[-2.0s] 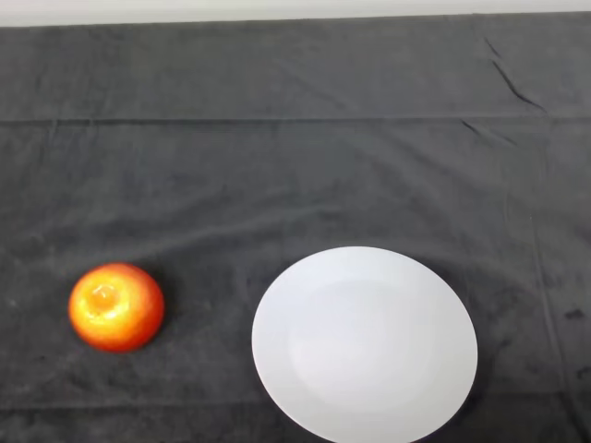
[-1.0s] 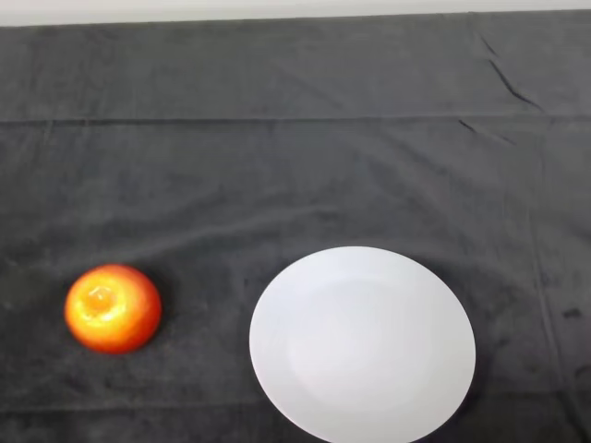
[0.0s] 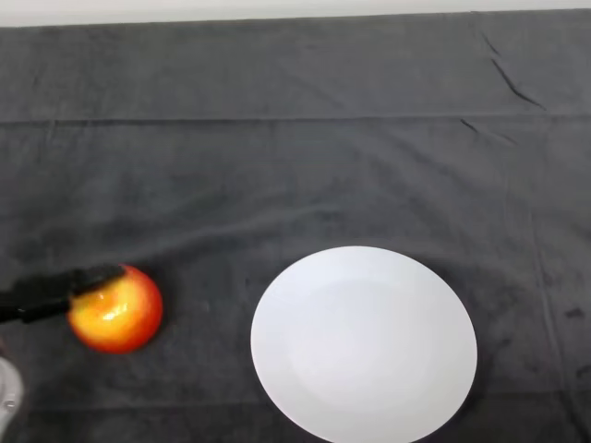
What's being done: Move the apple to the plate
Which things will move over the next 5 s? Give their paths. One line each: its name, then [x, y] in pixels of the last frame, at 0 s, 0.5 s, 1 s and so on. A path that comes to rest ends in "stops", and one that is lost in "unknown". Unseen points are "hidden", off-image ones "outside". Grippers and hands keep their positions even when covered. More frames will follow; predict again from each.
red and yellow apple: [116, 307] [116, 307] [130, 306] [132, 306] [136, 302] [152, 256] [228, 226] [313, 249] [372, 274] [404, 290] [409, 286]
robot's left hand: [12, 215] [95, 245] [133, 254] [175, 278] [178, 279] [194, 238] [273, 214] [361, 241] [425, 272] [460, 298] [449, 267]

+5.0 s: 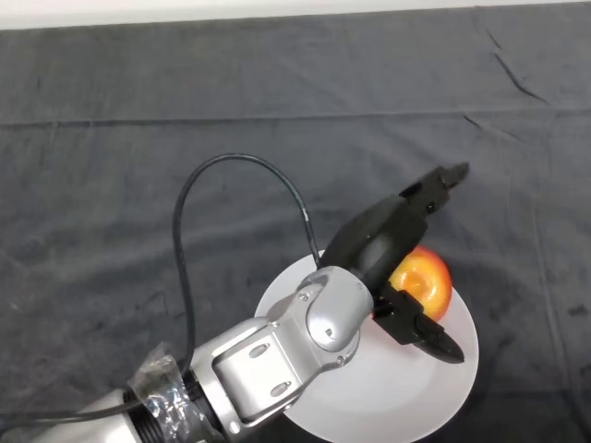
red and yellow apple: [409, 286] [387, 269] [392, 281] [388, 274] [390, 279] [392, 282] [388, 275] [392, 283] stops
robot's left hand: [449, 267] [397, 213] [301, 170] [156, 155] outside outside outside outside outside outside outside

